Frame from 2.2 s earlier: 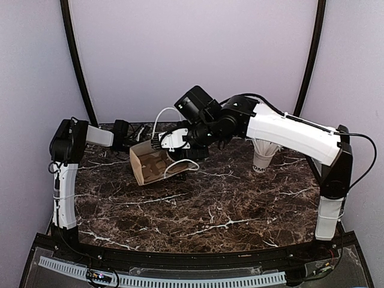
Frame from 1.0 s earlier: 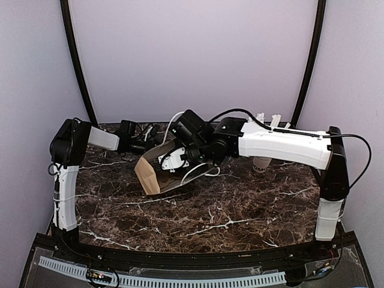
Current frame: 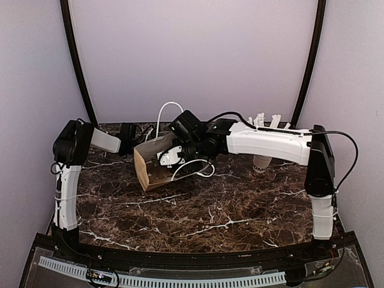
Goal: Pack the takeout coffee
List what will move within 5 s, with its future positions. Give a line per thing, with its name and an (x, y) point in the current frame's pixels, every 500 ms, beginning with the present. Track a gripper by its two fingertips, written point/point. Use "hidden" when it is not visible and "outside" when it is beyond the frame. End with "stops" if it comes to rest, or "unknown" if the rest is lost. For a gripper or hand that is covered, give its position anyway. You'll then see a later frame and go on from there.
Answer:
brown paper bag: (169, 161) (168, 161) (173, 171) (177, 181) (179, 185) (178, 185) (178, 185) (184, 186) (188, 188) stops
robot's left gripper: (169, 156)/(170, 153) (157, 149)/(158, 145) (143, 135)/(145, 130) (143, 136)/(144, 131) (143, 135)/(144, 130) (143, 133)/(144, 128) (142, 132)/(143, 127) (145, 133)/(146, 129) (149, 119)/(151, 117) (143, 111)/(146, 114) (164, 145)/(169, 151)
robot's right gripper: (181, 169)/(178, 150) (180, 167)/(176, 149) (189, 181)/(184, 164) (197, 195)/(189, 178) (194, 195)/(188, 178) (195, 197)/(188, 180) (194, 194)/(187, 175) (196, 198)/(188, 173) (196, 190)/(189, 163) (199, 176)/(191, 146) (204, 163)/(197, 128)

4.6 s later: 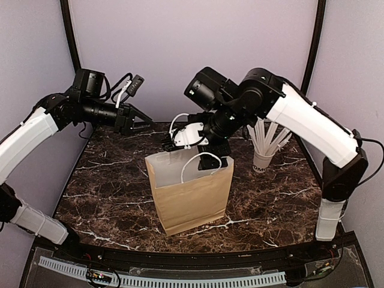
brown paper bag: (190, 189) (190, 189) (185, 183) (179, 168) (184, 175) (189, 191) (183, 175) (174, 162) (169, 160) stops
coffee cup with black lid: hidden hidden hidden (190, 171) (193, 175) (197, 184) (194, 175) hidden hidden hidden hidden
white wrapped straw: (262, 140) (262, 140) (262, 140) (262, 140) (262, 140) (262, 140) (262, 140) (262, 140) (262, 138) (263, 134) (241, 104)
robot's left gripper: (151, 122)/(155, 127) (163, 147)/(167, 151) (167, 149)/(168, 149) (160, 137)/(160, 137) (168, 159)/(168, 159) (168, 171)/(168, 171) (161, 147)/(161, 148) (156, 130)/(162, 136) (150, 118)/(161, 129) (131, 104)/(144, 115) (119, 102)/(135, 111)
robot's right gripper: (201, 169)/(193, 136) (204, 161)/(197, 126) (230, 119)/(233, 87) (260, 103)/(270, 80) (274, 116)/(285, 95) (273, 121)/(283, 101) (268, 131)/(274, 112) (257, 140)/(263, 129) (251, 141)/(257, 132) (256, 130)/(256, 130) (246, 90)/(246, 90)

